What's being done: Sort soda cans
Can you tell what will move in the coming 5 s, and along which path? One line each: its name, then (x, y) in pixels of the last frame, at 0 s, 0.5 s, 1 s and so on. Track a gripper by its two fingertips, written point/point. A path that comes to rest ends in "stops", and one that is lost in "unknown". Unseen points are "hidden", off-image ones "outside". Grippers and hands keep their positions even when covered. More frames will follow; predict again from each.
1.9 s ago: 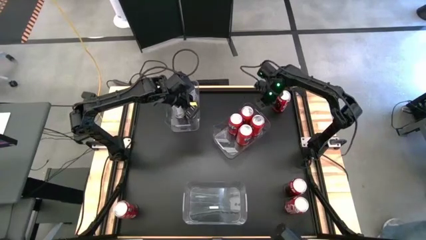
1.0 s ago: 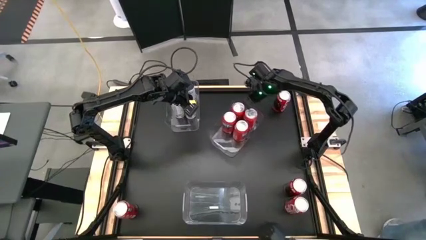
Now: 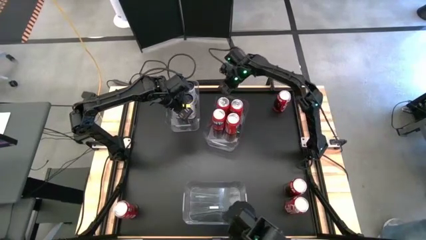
clear plastic bin: (226, 125) (226, 125) (226, 125) (225, 124) (223, 122) (220, 120) (218, 119) (217, 117) (216, 113) (216, 108) (216, 107)
red soda can: (223, 108) (223, 108) (223, 108) (221, 107) (217, 106) (213, 105) (210, 105) (208, 104) (207, 99) (208, 94) (208, 92)
red soda can: (236, 109) (236, 109) (236, 109) (235, 109) (230, 107) (227, 105) (224, 103) (221, 102) (221, 97) (222, 92) (221, 91)
red soda can: (219, 120) (219, 120) (219, 120) (218, 119) (215, 118) (213, 117) (210, 117) (208, 116) (208, 111) (208, 106) (208, 104)
red soda can: (232, 123) (232, 123) (232, 123) (231, 123) (229, 121) (226, 119) (225, 117) (223, 115) (222, 110) (222, 105) (222, 104)
robot's left gripper: (182, 104)/(184, 106) (192, 107)/(193, 109) (207, 134)/(207, 134) (209, 142)/(209, 142) (202, 143)/(202, 143) (204, 142)/(204, 142) (220, 144)/(220, 144) (220, 140)/(220, 140) (217, 130)/(217, 130) (215, 125)/(215, 125) (216, 119)/(216, 120)
robot's right gripper: (221, 89)/(221, 89) (244, 94)/(244, 94) (250, 119)/(250, 119) (248, 126)/(248, 126) (239, 122)/(239, 122) (232, 110)/(232, 110) (236, 104)/(236, 104) (250, 102)/(250, 102) (251, 106)/(251, 106) (251, 107)/(251, 107) (247, 117)/(248, 116)

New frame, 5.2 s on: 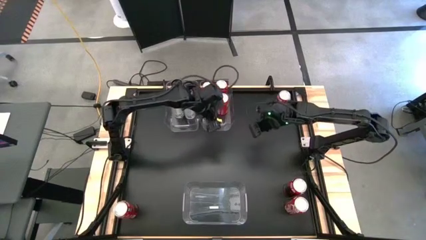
red soda can: (296, 187) (296, 187) (296, 187) (296, 187) (296, 187) (295, 187) (295, 187) (277, 181) (245, 180) (232, 193) (237, 195)
robot's left gripper: (218, 114)/(219, 118) (222, 110)/(224, 114) (205, 125)/(206, 130) (187, 138)/(189, 143) (185, 147)/(188, 154) (184, 145)/(188, 154) (184, 145)/(188, 154) (184, 145)/(188, 154) (184, 148)/(188, 156) (184, 150)/(188, 158) (182, 155)/(187, 163)
robot's right gripper: (249, 129)/(251, 127) (263, 143)/(265, 142) (265, 150)/(273, 146) (282, 161)/(292, 157) (295, 177)/(307, 171) (292, 189)/(308, 182) (291, 189)/(302, 185) (276, 180)/(285, 177) (244, 182)/(252, 174) (235, 197)/(242, 187) (233, 199)/(241, 189)

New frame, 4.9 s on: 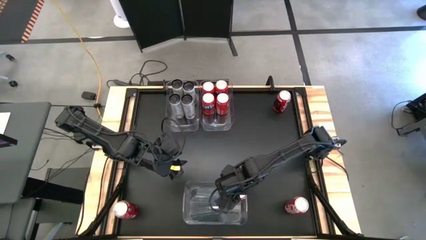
clear plastic bin: (215, 203) (219, 202) (222, 197) (222, 189) (223, 181) stops
red soda can: (236, 195) (240, 195) (240, 191) (240, 183) (239, 175) (239, 171) stops
robot's left gripper: (183, 154)/(187, 162) (181, 157)/(185, 165) (181, 155)/(186, 164) (180, 154)/(185, 162) (178, 152)/(182, 160) (178, 152)/(183, 159) (177, 154)/(181, 163) (173, 152)/(177, 160) (175, 151)/(180, 159) (181, 151)/(185, 160) (180, 152)/(185, 160)
robot's right gripper: (233, 199)/(241, 189) (236, 199)/(245, 190) (235, 189)/(245, 180) (234, 173)/(243, 164) (236, 175)/(244, 165) (234, 173)/(245, 160) (235, 167)/(248, 155) (271, 183)/(284, 171) (299, 204)/(314, 193) (295, 210)/(311, 201) (290, 209)/(304, 202)

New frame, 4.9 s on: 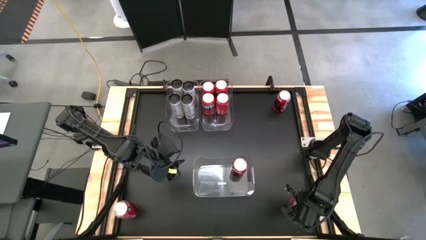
red soda can: (296, 205) (277, 195) (256, 184) (242, 180) (242, 186) stops
robot's left gripper: (180, 152)/(185, 161) (180, 152)/(184, 160) (179, 154)/(183, 162) (175, 161)/(179, 170) (172, 162)/(177, 170) (169, 166)/(172, 175) (159, 178)/(163, 187) (137, 192)/(141, 200) (115, 198)/(123, 213) (118, 194)/(125, 209) (116, 188)/(126, 202)
robot's right gripper: (289, 210)/(304, 202) (286, 208)/(298, 202) (255, 182)/(264, 176) (238, 187)/(248, 179) (237, 188)/(248, 180) (234, 183)/(249, 173) (222, 162)/(236, 150) (216, 152)/(230, 140) (216, 152)/(230, 140) (211, 145)/(226, 133) (210, 146)/(224, 134)

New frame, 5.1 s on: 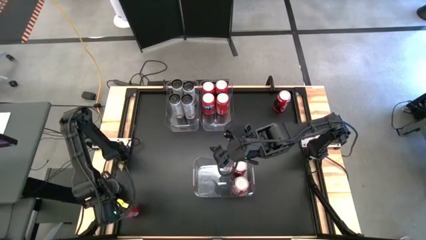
red soda can: (128, 209) (128, 209) (129, 209) (129, 209) (144, 193) (176, 159) (207, 154) (219, 159) (222, 173) stops
robot's left gripper: (117, 190)/(126, 205) (118, 197)/(127, 213) (119, 200)/(126, 216) (122, 202)/(128, 215) (135, 185)/(140, 199) (170, 150)/(174, 164) (201, 144)/(202, 159) (214, 149)/(215, 163) (221, 161)/(218, 176) (220, 159)/(218, 175) (223, 159)/(221, 175)
robot's right gripper: (210, 147)/(224, 135) (210, 149)/(223, 137) (209, 149)/(222, 137) (208, 149)/(222, 137) (215, 153)/(228, 140) (239, 146)/(253, 133) (257, 133)/(272, 124) (258, 140)/(273, 130) (259, 144)/(273, 134) (264, 155)/(276, 144) (265, 163)/(277, 151)

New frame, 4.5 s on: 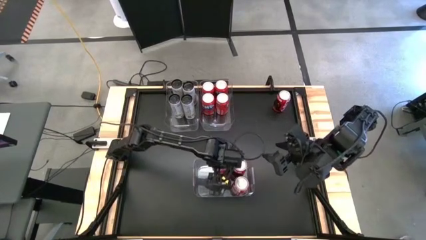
red soda can: (282, 101) (282, 101) (282, 101) hidden (282, 101) (282, 101) (282, 101) (281, 101) (278, 102) (275, 104) (272, 106)
robot's left gripper: (220, 159)/(218, 175) (223, 159)/(221, 175) (214, 152)/(214, 170) (213, 133)/(216, 152) (216, 132)/(219, 151) (209, 130)/(211, 148) (205, 127)/(208, 145) (204, 123)/(209, 140) (202, 120)/(207, 137) (197, 112)/(204, 128) (189, 96)/(197, 111)
robot's right gripper: (264, 155)/(276, 144) (265, 163)/(277, 151) (255, 142)/(272, 136) (264, 110)/(281, 104) (277, 105)/(294, 102) (277, 93)/(294, 94) (275, 93)/(291, 96) (273, 97)/(288, 99) (270, 100)/(282, 101) (267, 102)/(279, 102) (266, 104)/(278, 102)

